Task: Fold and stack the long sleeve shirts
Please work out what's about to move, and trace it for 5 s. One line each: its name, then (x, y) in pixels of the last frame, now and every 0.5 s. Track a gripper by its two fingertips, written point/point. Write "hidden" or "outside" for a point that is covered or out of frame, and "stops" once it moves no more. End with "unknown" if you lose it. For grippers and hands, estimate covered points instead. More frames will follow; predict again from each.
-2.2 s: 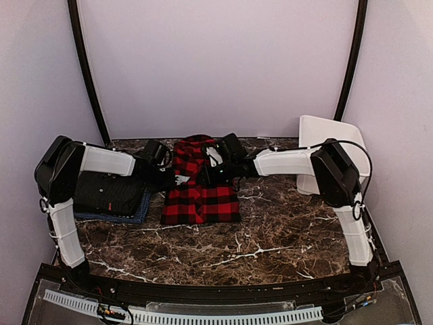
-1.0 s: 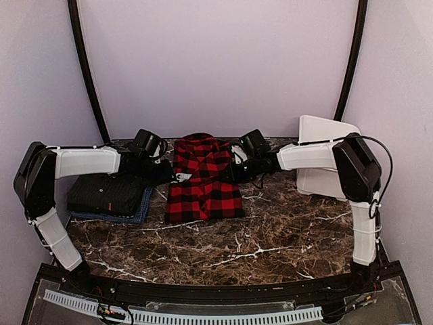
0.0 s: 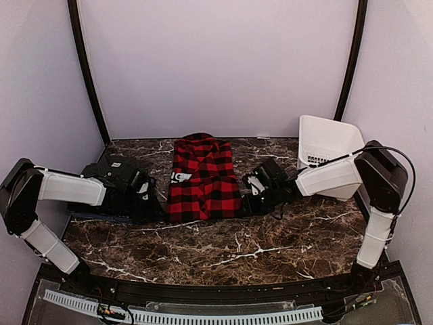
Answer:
red and black plaid shirt: (204, 180) (204, 180) (204, 180) (204, 180) (204, 180) (203, 182) (205, 192) (206, 191) (206, 174) (207, 177) (216, 218)
robot's left gripper: (160, 219)/(167, 216) (163, 221)/(169, 218) (167, 221)/(172, 218) (170, 221)/(170, 220) (170, 221)/(170, 220) (169, 221)/(170, 221) (167, 232)/(167, 231) (164, 207)/(164, 207) (180, 161)/(180, 161) (186, 168)/(186, 168) (178, 200)/(179, 200)
robot's right gripper: (239, 213)/(246, 212) (240, 215)/(247, 215) (237, 217)/(243, 217) (237, 215)/(244, 215) (238, 215)/(245, 215) (241, 216)/(241, 216) (248, 230)/(248, 230) (247, 198)/(248, 198) (233, 153)/(233, 153) (237, 170)/(237, 170) (251, 198)/(251, 198)

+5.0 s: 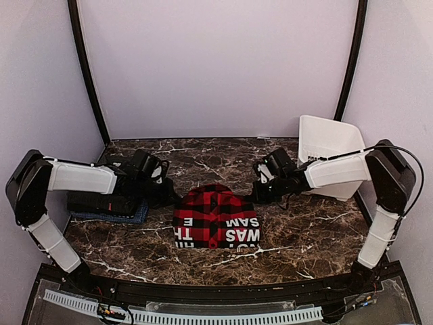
red and black plaid shirt: (216, 218) (214, 214) (213, 207) stops
robot's left gripper: (179, 200)/(179, 200) (178, 190)/(178, 190) (179, 185)/(182, 183) (169, 170)/(179, 165) (180, 195)/(188, 192) (185, 201)/(193, 198) (191, 216)/(199, 213) (192, 208)/(199, 206) (194, 200)/(201, 198) (191, 203)/(198, 201) (177, 195)/(185, 192)
robot's right gripper: (251, 199)/(251, 199) (251, 189)/(251, 189) (249, 183)/(252, 184) (232, 178)/(242, 176) (209, 186)/(217, 184) (212, 184)/(220, 183) (208, 180)/(217, 178) (218, 174)/(226, 173) (224, 209)/(231, 207) (235, 218)/(242, 216) (241, 232)/(248, 230)

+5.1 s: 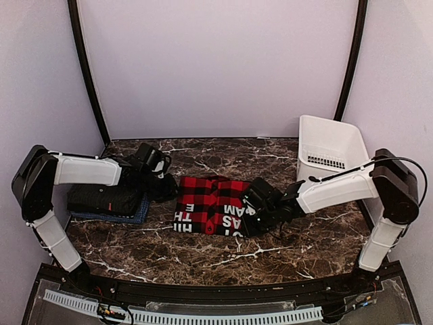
red and black plaid shirt: (214, 207) (214, 207) (214, 207) (217, 205) (213, 205) (206, 203) (196, 199) (184, 195) (181, 191) (182, 192) (186, 195)
robot's left gripper: (175, 198)/(183, 195) (175, 209)/(185, 206) (180, 211)/(190, 208) (190, 210)/(191, 210) (185, 206)/(186, 205) (175, 195)/(176, 195) (171, 187)/(172, 187) (172, 177)/(173, 177) (196, 172)/(197, 172) (201, 181)/(202, 181) (201, 182)/(202, 181)
robot's right gripper: (241, 232)/(248, 230) (235, 215)/(244, 213) (245, 200)/(255, 199) (247, 192)/(256, 192) (246, 192)/(255, 192) (239, 203)/(246, 203) (226, 205)/(230, 205) (204, 208)/(208, 207) (175, 213)/(178, 213) (180, 214)/(183, 215) (202, 203)/(207, 204)

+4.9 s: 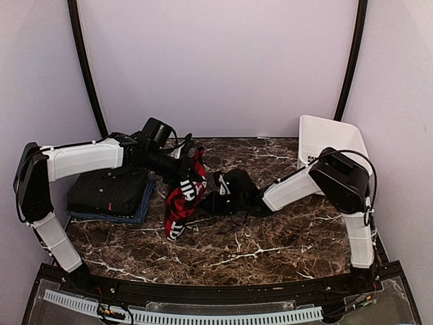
red and black plaid shirt: (185, 194) (199, 204) (218, 214) (218, 214) (218, 214) (213, 211) (209, 207) (215, 218) stops
robot's left gripper: (201, 182)/(202, 181) (224, 196)/(225, 196) (238, 202)/(251, 200) (179, 186)/(191, 181) (178, 212)/(191, 207) (198, 222)/(206, 219) (189, 196)/(190, 196) (172, 207)/(188, 203) (175, 203)/(188, 200) (187, 192)/(200, 190) (197, 193)/(204, 192)
robot's right gripper: (200, 205)/(205, 206) (231, 177)/(240, 178) (256, 190)/(271, 192) (243, 205)/(257, 204) (241, 210)/(258, 208) (243, 209)/(247, 209) (229, 199)/(229, 199) (250, 214)/(262, 213) (237, 190)/(248, 189) (237, 197)/(248, 195) (240, 202)/(248, 201)

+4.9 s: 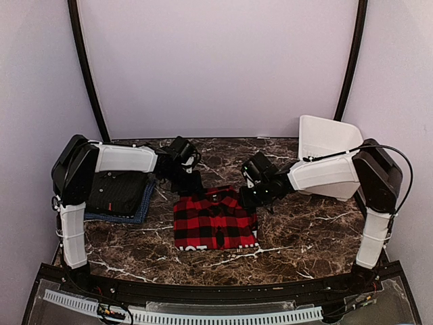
red and black plaid shirt: (216, 219) (216, 218) (218, 217) (219, 217) (221, 217) (221, 217) (221, 217) (221, 217) (221, 217) (229, 217) (252, 214)
robot's left gripper: (195, 193)/(204, 192) (202, 190)/(203, 190) (209, 183)/(210, 183) (214, 181)/(214, 181) (204, 183)/(215, 182) (190, 171)/(203, 169) (174, 186)/(187, 183) (169, 187)/(181, 184) (161, 183)/(174, 180) (158, 187)/(171, 184) (151, 193)/(165, 191)
robot's right gripper: (240, 202)/(249, 201) (244, 201)/(244, 201) (249, 195)/(249, 195) (256, 200)/(256, 200) (255, 197)/(267, 195) (247, 214)/(252, 214) (254, 227)/(261, 227) (256, 213)/(267, 214) (252, 217)/(256, 217) (263, 215)/(263, 215) (285, 215)/(285, 215)

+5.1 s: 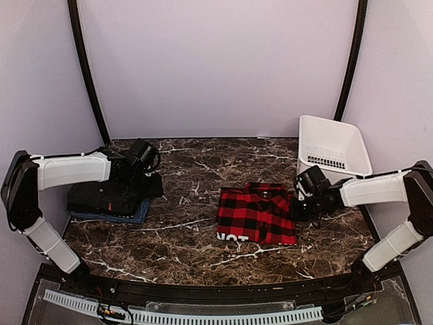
black pinstriped shirt: (110, 186) (110, 186) (110, 186) (110, 186) (110, 186) (110, 186) (126, 186) (141, 186) (156, 187) (160, 187) (160, 187)
blue checked shirt: (114, 194) (114, 194) (114, 194) (114, 194) (114, 194) (114, 194) (130, 194) (145, 195) (160, 195) (164, 196) (164, 196)
robot's left gripper: (150, 195)/(163, 193) (146, 203)/(159, 202) (144, 198)/(157, 199) (143, 194)/(157, 194) (143, 198)/(154, 199) (145, 199)/(146, 199) (164, 197)/(165, 197) (192, 203)/(192, 203) (204, 201)/(207, 201) (215, 193)/(223, 193) (215, 214)/(228, 213)
robot's right gripper: (290, 215)/(290, 215) (289, 184)/(301, 186) (293, 158)/(315, 162) (293, 150)/(317, 153) (290, 151)/(314, 154) (290, 153)/(314, 155) (287, 157)/(311, 159) (284, 166)/(308, 167) (284, 177)/(308, 178) (288, 198)/(311, 200) (287, 211)/(307, 215)

